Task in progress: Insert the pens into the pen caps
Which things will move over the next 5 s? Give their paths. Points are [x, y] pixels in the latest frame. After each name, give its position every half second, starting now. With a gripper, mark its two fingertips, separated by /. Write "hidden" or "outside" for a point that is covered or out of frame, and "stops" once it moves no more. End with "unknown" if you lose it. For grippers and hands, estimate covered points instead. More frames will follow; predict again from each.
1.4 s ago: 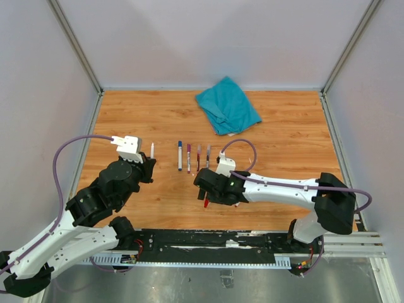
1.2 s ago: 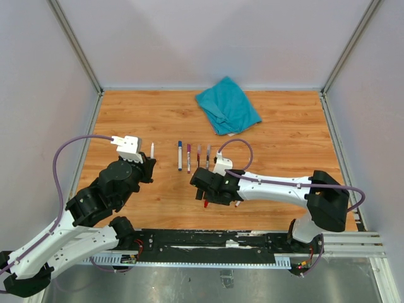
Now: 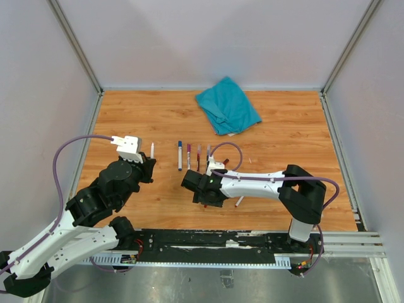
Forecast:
white marker with red end: [152, 153] [152, 153] [152, 153] [153, 153] [156, 153] [172, 154] [188, 158] [207, 167] [216, 172] [219, 175] [220, 176]
bright red pen cap: [206, 204] [206, 204] [206, 204] [206, 204] hidden [199, 188] [220, 173] [234, 166] [238, 160] [232, 156] [228, 155]
robot's left gripper: [154, 159]/[154, 159] [154, 159]/[154, 159] [154, 159]/[155, 159] [154, 159]/[155, 159] [157, 159]/[158, 159] [172, 159]/[173, 159] [188, 164]/[189, 164] [210, 175]/[210, 176] [217, 178]/[218, 178] [220, 182]/[220, 182] [220, 182]/[221, 183]
robot's right gripper: [200, 201]/[214, 203] [201, 202]/[213, 204] [202, 202]/[211, 204] [205, 202]/[207, 203] [207, 199]/[209, 199] [199, 190]/[201, 189] [218, 174]/[220, 174] [235, 167]/[236, 166] [236, 161]/[237, 160] [230, 156]/[231, 155] [226, 155]/[227, 154]

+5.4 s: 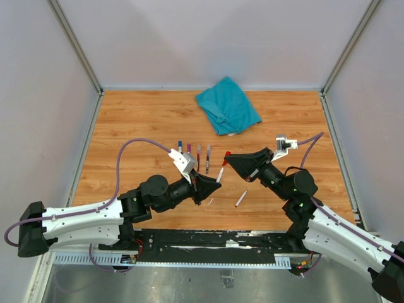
bright red pen cap: [227, 155] [227, 155] [227, 155] [225, 157] [225, 159] [224, 159] [223, 160] [223, 161] [223, 164] [219, 169] [217, 169]
robot's left gripper: [220, 183]/[220, 183] [220, 183]/[220, 183] [219, 182]/[220, 183] [219, 182]/[220, 182] [219, 182]/[220, 182] [219, 182]/[220, 182] [219, 182]/[220, 182] [219, 181]/[219, 182] [219, 182]/[219, 183] [219, 186]/[220, 186] [220, 192]/[220, 192]
robot's right gripper: [226, 156]/[227, 155] [225, 156]/[226, 155] [225, 156]/[226, 155] [224, 157]/[225, 156] [223, 159]/[224, 158] [223, 160]/[223, 159] [222, 161]/[222, 160] [221, 163]/[221, 162] [219, 165]/[220, 164] [217, 171]/[218, 170] [217, 180]/[217, 179]

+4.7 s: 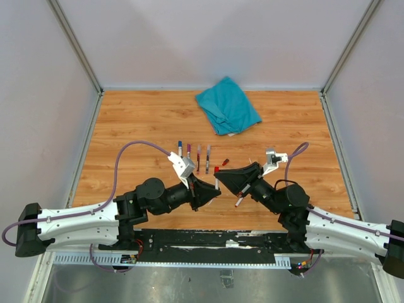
white marker with red end: [217, 181] [217, 178] [218, 174] [219, 175] [220, 177] [220, 178] [219, 181] [216, 189] [215, 186] [216, 179] [211, 176]
robot's left gripper: [220, 188]/[220, 188] [220, 191]/[221, 192] [221, 182]/[221, 183] [221, 183]/[222, 183] [223, 185]/[223, 186] [223, 185]/[223, 186] [221, 185]/[221, 186] [217, 195]/[218, 195] [221, 192]/[222, 193] [217, 188]/[218, 188] [211, 184]/[212, 184]
robot's right gripper: [213, 175]/[214, 174] [220, 178]/[221, 177] [224, 183]/[233, 173] [221, 161]/[239, 147] [214, 162]/[224, 154] [214, 166]/[218, 162] [212, 168]/[214, 167] [209, 181]/[211, 180] [214, 175]/[216, 173] [228, 170]/[242, 159] [243, 163]/[264, 155]

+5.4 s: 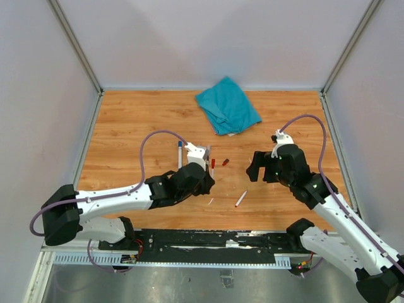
white marker with red end: [213, 171] hidden hidden hidden hidden hidden hidden [217, 164] hidden [217, 164] [217, 164]
bright red pen cap: [213, 163] hidden hidden hidden hidden hidden hidden hidden hidden [218, 155] [218, 155]
robot's left gripper: [212, 180]/[213, 180] [215, 168]/[215, 168] [216, 166]/[217, 166] [214, 167]/[217, 167] [215, 167]/[217, 167] [216, 168]/[218, 168] [215, 169]/[218, 169] [214, 162]/[220, 162] [226, 171]/[231, 174] [235, 193]/[242, 197] [236, 197]/[240, 200]
robot's right gripper: [247, 170]/[269, 169] [251, 176]/[273, 178] [255, 180]/[277, 182] [255, 182]/[277, 183] [255, 182]/[277, 184] [255, 182]/[277, 184] [255, 183]/[278, 185] [256, 183]/[279, 185] [261, 185]/[284, 187] [273, 180]/[296, 187] [274, 181]/[296, 188]

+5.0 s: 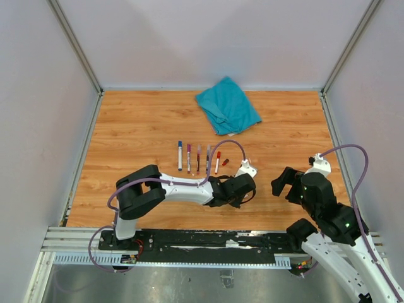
white pen with orange end: hidden hidden [230, 193] [228, 191] [228, 191] [228, 189] [230, 189] [230, 189] [226, 187] [207, 181] [185, 175]
robot's left gripper: [236, 197]/[240, 200] [228, 202]/[229, 202] [228, 195]/[229, 196] [228, 193]/[229, 194] [228, 193]/[229, 193] [226, 191]/[230, 193] [226, 192]/[232, 194] [229, 194]/[231, 195] [229, 195]/[230, 195] [208, 183]/[209, 184] [185, 181]/[186, 181]
robot's right gripper: [273, 181]/[296, 188] [263, 182]/[284, 186] [240, 182]/[256, 185] [226, 184]/[236, 187] [228, 188]/[232, 190] [229, 187]/[230, 188] [230, 187]/[231, 187] [232, 185]/[232, 185] [231, 184]/[234, 185] [235, 175]/[250, 175] [228, 165]/[247, 165]

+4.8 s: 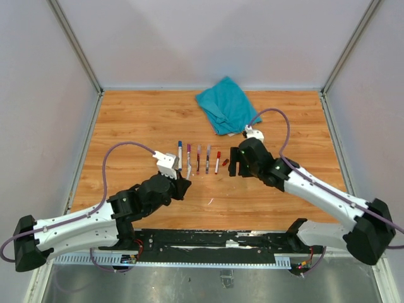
white pen with orange end: [187, 174] [179, 177] [179, 177] [179, 178] [181, 180] [181, 180] [182, 180] stops
dark red pen cap: [225, 162] [225, 162] [225, 162] [225, 162] [225, 162] [225, 162] [225, 163] [227, 168] [235, 187] [240, 197] [240, 199]
robot's left gripper: [189, 181]/[190, 181] [179, 183]/[180, 184] [179, 184]/[180, 184] [180, 185]/[181, 185] [181, 186]/[182, 186] [182, 186]/[183, 186] [182, 186]/[183, 186] [182, 186]/[183, 186] [184, 185]/[185, 185] stops
robot's right gripper: [230, 168]/[248, 167] [224, 157]/[243, 160] [225, 158]/[239, 162] [223, 159]/[235, 163] [223, 162]/[232, 165] [223, 162]/[230, 164] [224, 162]/[227, 163] [225, 168]/[227, 168] [236, 187]/[238, 186] [239, 197]/[241, 197] [236, 198]/[241, 196]

